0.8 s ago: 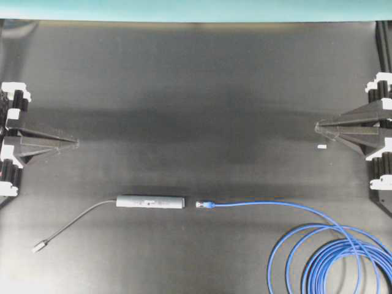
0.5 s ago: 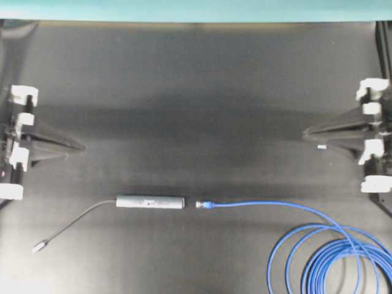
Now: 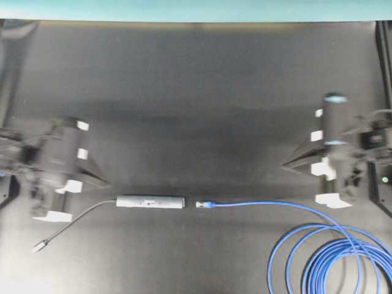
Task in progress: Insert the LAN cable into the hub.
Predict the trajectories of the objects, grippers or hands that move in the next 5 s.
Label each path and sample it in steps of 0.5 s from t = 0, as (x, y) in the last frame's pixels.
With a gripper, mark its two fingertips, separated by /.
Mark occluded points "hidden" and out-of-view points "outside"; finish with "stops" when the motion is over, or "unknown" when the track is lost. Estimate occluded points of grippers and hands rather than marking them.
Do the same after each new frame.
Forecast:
left gripper: (110, 183)/(109, 186) (132, 192)/(130, 195) (137, 187)/(132, 210) (143, 188)/(139, 217) (150, 191)/(148, 218) (155, 197)/(153, 213) (152, 192)/(151, 205) (150, 190)/(149, 203) (150, 190)/(149, 203) (151, 190)/(149, 203) (154, 189)/(153, 202)
right gripper: (281, 164)/(282, 167) (263, 171)/(263, 174) (254, 164)/(253, 177) (251, 162)/(250, 179) (251, 164)/(250, 181) (252, 166)/(251, 183) (239, 178)/(239, 196) (218, 190)/(217, 214) (211, 197)/(210, 214) (209, 202)/(208, 210) (208, 201)/(207, 209)

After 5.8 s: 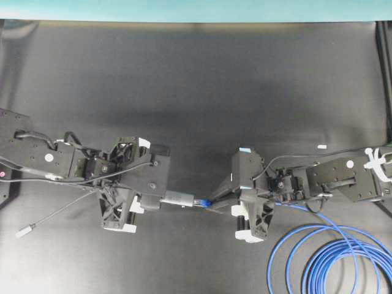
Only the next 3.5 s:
silver USB hub: (158, 195) (159, 194) (161, 191) (162, 189) (165, 190) stops
blue LAN cable plug: (202, 203) (202, 198) (202, 195) (202, 192) (205, 194) stops
left gripper: (160, 189)/(159, 202) (162, 187)/(160, 200) (164, 185)/(162, 198) (167, 184)/(165, 196) (168, 184)/(166, 197) stops
right gripper: (208, 200)/(206, 208) (207, 195)/(206, 203) (207, 192)/(206, 200) (207, 189)/(206, 197) (212, 180)/(211, 200) (223, 178)/(219, 207) (234, 177)/(232, 207) (237, 177)/(234, 206)

